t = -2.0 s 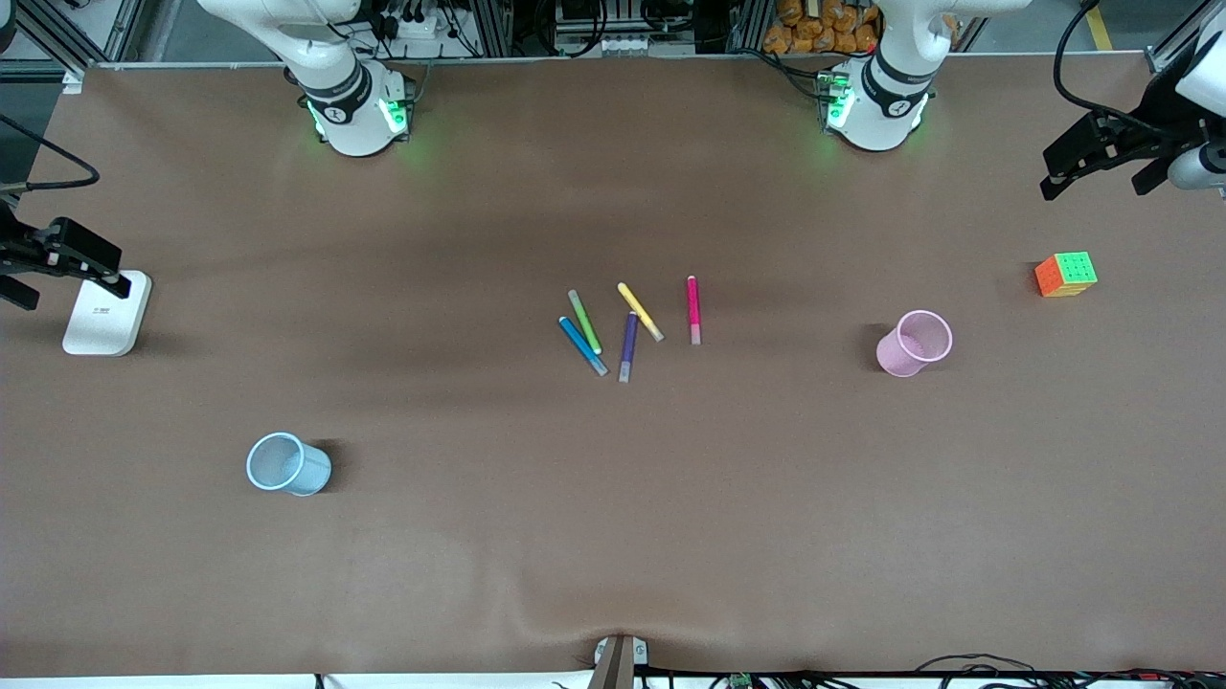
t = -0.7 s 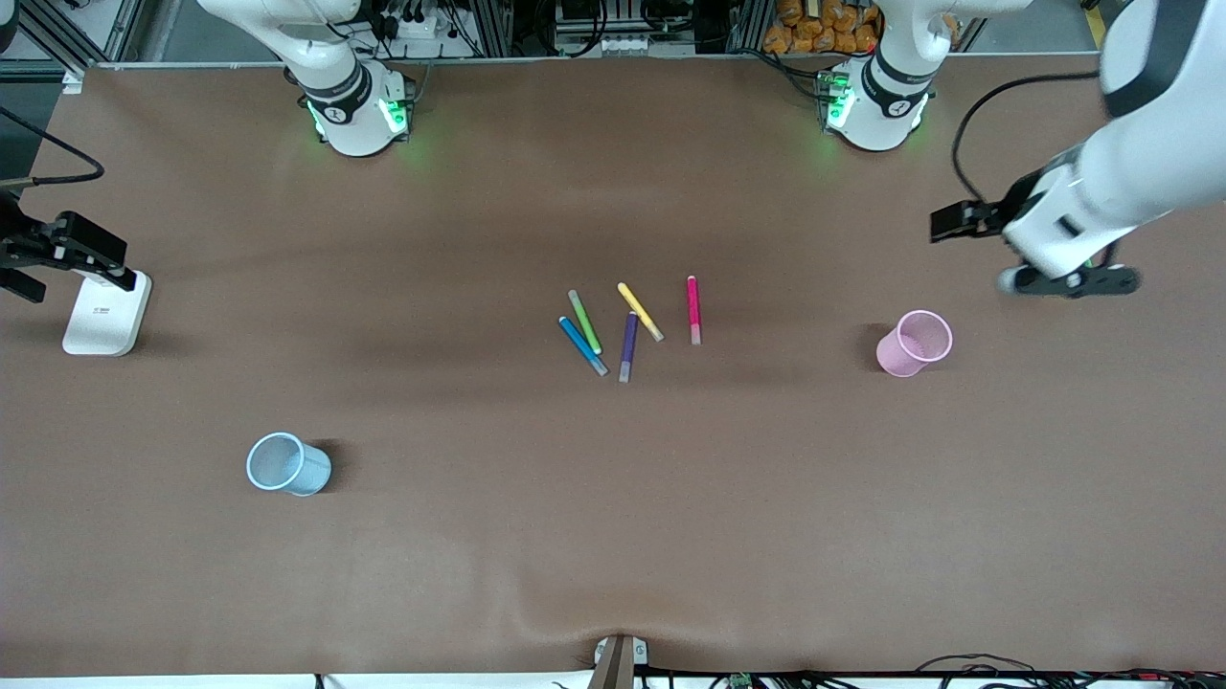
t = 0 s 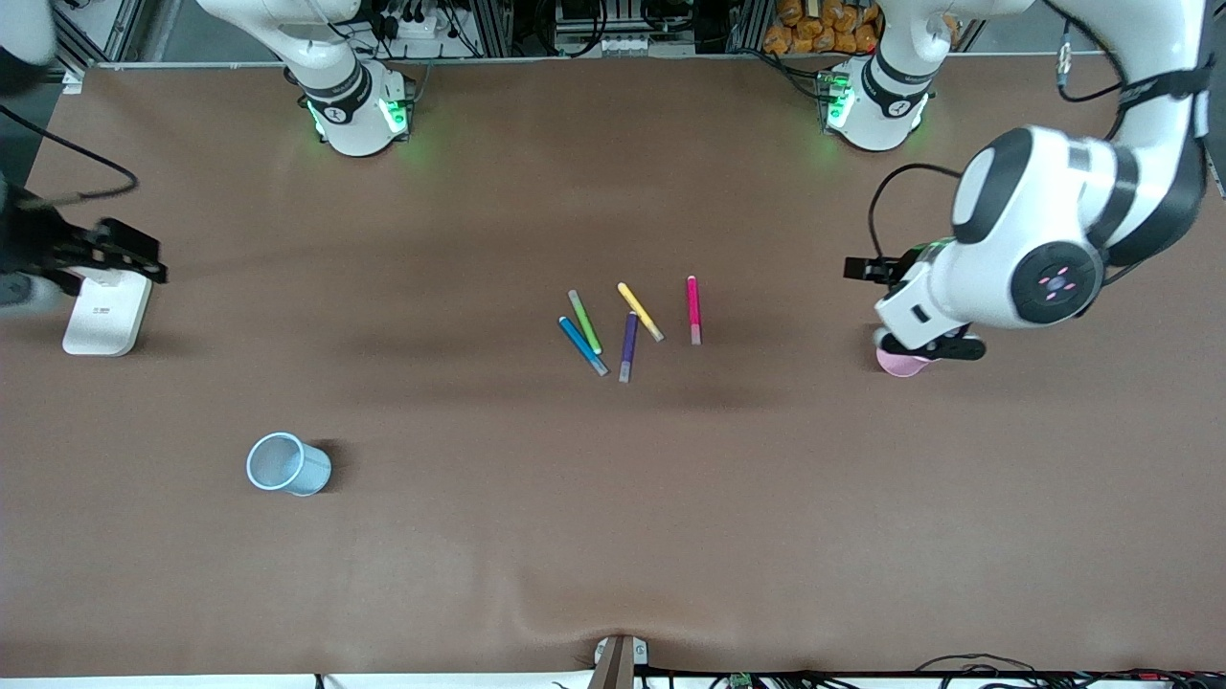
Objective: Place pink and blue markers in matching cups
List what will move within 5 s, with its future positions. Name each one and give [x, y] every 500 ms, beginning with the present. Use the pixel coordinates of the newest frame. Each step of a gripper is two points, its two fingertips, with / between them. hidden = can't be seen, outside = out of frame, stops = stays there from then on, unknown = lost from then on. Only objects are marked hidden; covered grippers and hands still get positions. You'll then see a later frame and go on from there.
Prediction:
pink marker: [693, 310] [693, 310] [693, 310] [693, 310] [693, 310] [695, 311] [700, 314] [734, 343] [807, 346] [875, 346] [920, 342]
robot's left gripper: [857, 270]/[918, 275] [828, 292]/[887, 294] [795, 302]/[851, 306] [736, 309]/[787, 310] [678, 311]/[726, 306] [682, 315]/[713, 311] [693, 316]/[702, 315] [732, 349]/[741, 346] [808, 352]/[818, 349] [873, 353]/[884, 350] [922, 351]/[934, 348]
robot's right gripper: [85, 289]/[165, 277] [121, 303]/[197, 289] [241, 311]/[310, 287] [389, 355]/[447, 330] [477, 374]/[528, 350] [492, 380]/[543, 356] [517, 381]/[566, 358] [552, 378]/[599, 356] [561, 382]/[606, 360] [568, 383]/[611, 362] [573, 385]/[602, 369]

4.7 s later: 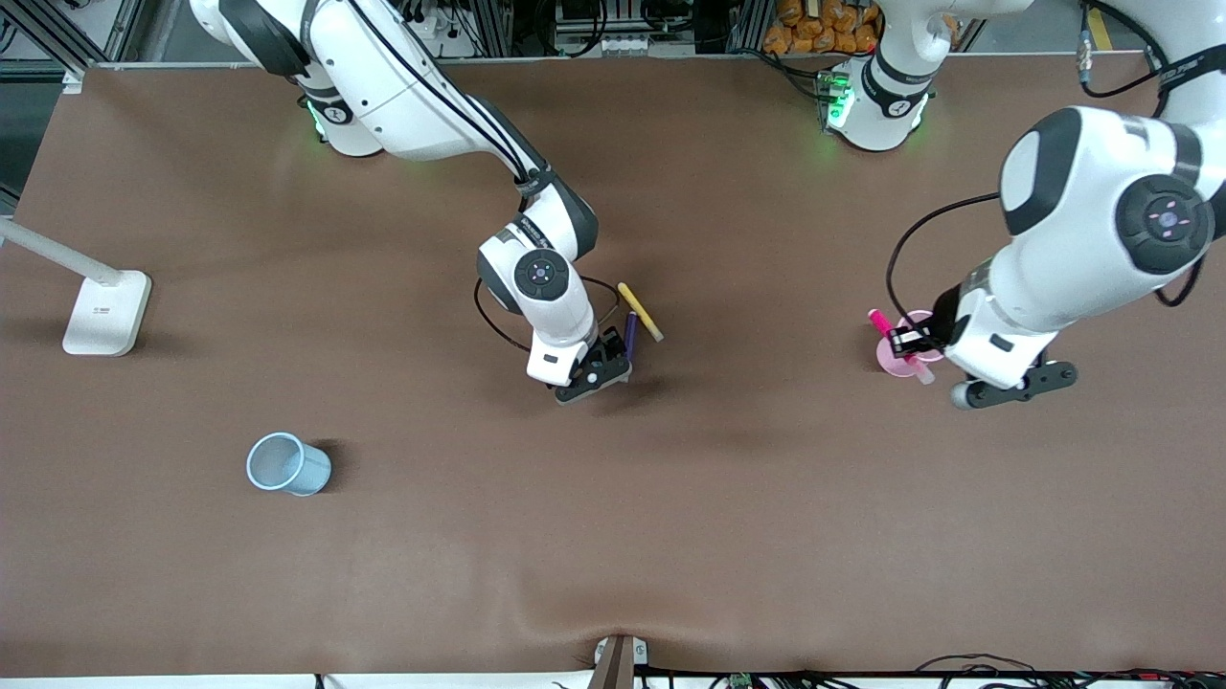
pink marker: [900, 346] [933, 340] [966, 333] [981, 326] [970, 328] [958, 340] [950, 344] [945, 344] [939, 344] [930, 348] [922, 349]
robot's left gripper: [900, 353]/[912, 350] [931, 348]/[943, 345] [971, 339]/[984, 336] [983, 331]/[995, 329] [967, 335]/[979, 333] [960, 351]/[971, 349] [939, 345]/[949, 344] [941, 340]/[951, 338] [937, 348]/[946, 346] [927, 350]/[953, 346] [934, 355]/[987, 345]
robot's right gripper: [567, 384]/[610, 363] [579, 384]/[596, 376] [581, 388]/[588, 384] [529, 410]/[537, 406] [428, 430]/[436, 423] [341, 428]/[348, 420] [266, 441]/[272, 433] [271, 467]/[277, 458] [275, 472]/[280, 464] [272, 480]/[283, 464] [268, 486]/[286, 460]

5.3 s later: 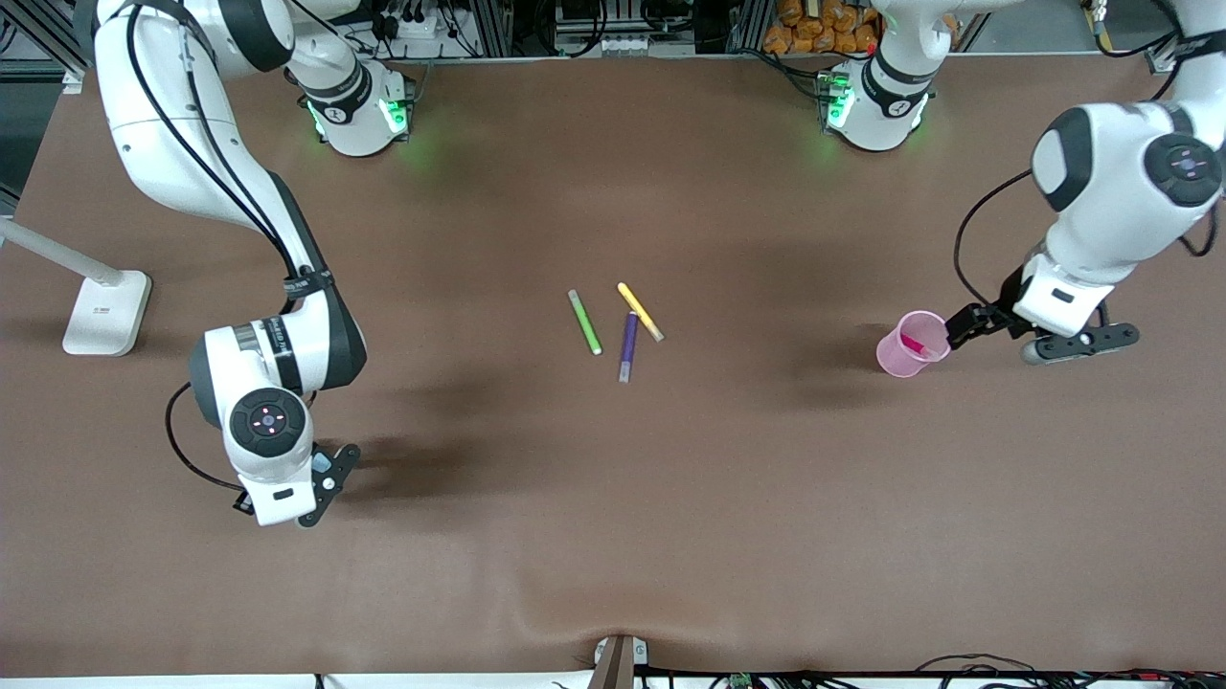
robot's left gripper: [956, 346]/[1012, 335] [977, 318]/[1040, 306] [1022, 282]/[1093, 269] [1046, 247]/[1121, 233] [1074, 233]/[1152, 220] [1078, 227]/[1158, 215] [1079, 229]/[1160, 219] [1078, 229]/[1159, 219] [1062, 229]/[1143, 221] [1074, 215]/[1156, 206] [1081, 210]/[1165, 201]
robot's right gripper: [260, 493]/[282, 462] [215, 505]/[266, 454] [159, 443]/[235, 408] [129, 362]/[214, 350] [91, 316]/[172, 312] [64, 278]/[143, 278] [61, 276]/[139, 276] [61, 277]/[140, 277] [61, 276]/[140, 277] [55, 274]/[135, 274] [53, 271]/[134, 272]

